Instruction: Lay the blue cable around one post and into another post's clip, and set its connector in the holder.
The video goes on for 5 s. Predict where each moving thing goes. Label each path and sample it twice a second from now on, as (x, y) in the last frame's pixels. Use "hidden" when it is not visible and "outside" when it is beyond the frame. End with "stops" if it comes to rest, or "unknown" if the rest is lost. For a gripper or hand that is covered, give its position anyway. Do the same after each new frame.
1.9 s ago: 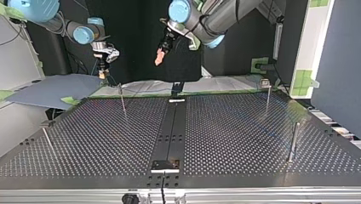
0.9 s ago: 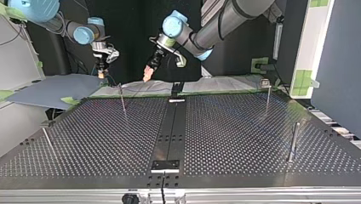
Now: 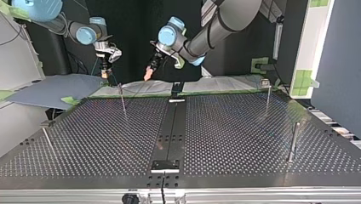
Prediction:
blue cable with connector: (206, 104) (206, 102) (207, 96) (208, 92) (208, 93) (208, 91) (208, 88) (208, 89) (208, 89) stops
robot's left gripper: (149, 72) (145, 75) (148, 75) (149, 75) (153, 70) (153, 65) (153, 72) (155, 75) (155, 75) (154, 84) (155, 83)
robot's right gripper: (107, 74) (103, 71) (95, 72) (84, 84) (86, 77) (87, 73) (92, 69) (92, 69) (92, 69) (92, 69) (88, 74)

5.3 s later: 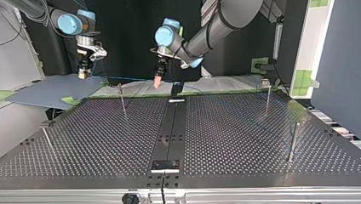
blue cable with connector: (204, 94) (203, 96) (201, 98) (197, 99) (195, 98) (195, 94) (195, 94) (195, 94) (196, 99) stops
robot's right gripper: (85, 75) (85, 74) (83, 80) (75, 82) (69, 81) (70, 80) (70, 82) (69, 82) (73, 79) (72, 81) (74, 83)

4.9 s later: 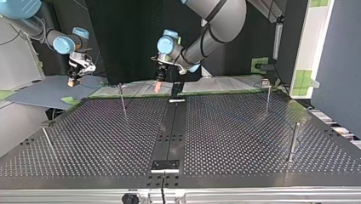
robot's left gripper: (158, 86) (157, 86) (158, 87) (158, 90) (157, 92) (153, 86) (147, 81) (143, 75) (139, 70) stops
robot's right gripper: (74, 82) (71, 84) (72, 80) (69, 87) (70, 91) (74, 88) stops

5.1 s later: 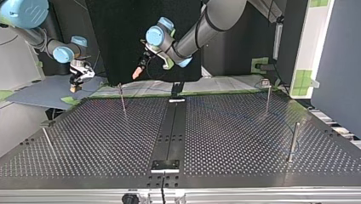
robot's left gripper: (139, 71) (140, 71) (140, 72) (144, 72) (154, 78) (167, 75) (178, 71) (195, 75) (218, 76) (242, 90) (268, 90)

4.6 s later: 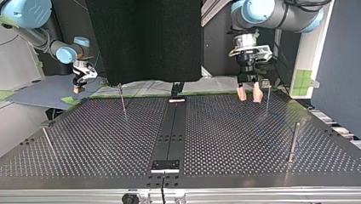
robot's left gripper: (248, 92) (268, 90) (276, 97) (279, 108) (292, 120) (295, 125) (294, 129) (290, 128) (290, 127) (288, 127) (286, 127)
robot's right gripper: (80, 89) (80, 89) (80, 89) (81, 89) (81, 89) (82, 90) (82, 90) (82, 90) (81, 90) (78, 92) (89, 89)

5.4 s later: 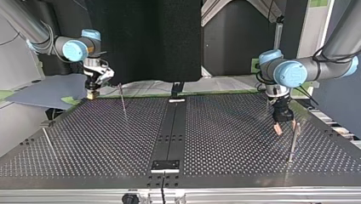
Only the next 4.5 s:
blue cable with connector: (195, 107) (185, 106) (179, 105) (175, 105) (170, 105) (172, 105) (171, 104) stops
robot's right gripper: (93, 94) (73, 100) (57, 101) (57, 105) (43, 114) (50, 111) (51, 118) (50, 117) (44, 119) (46, 119)

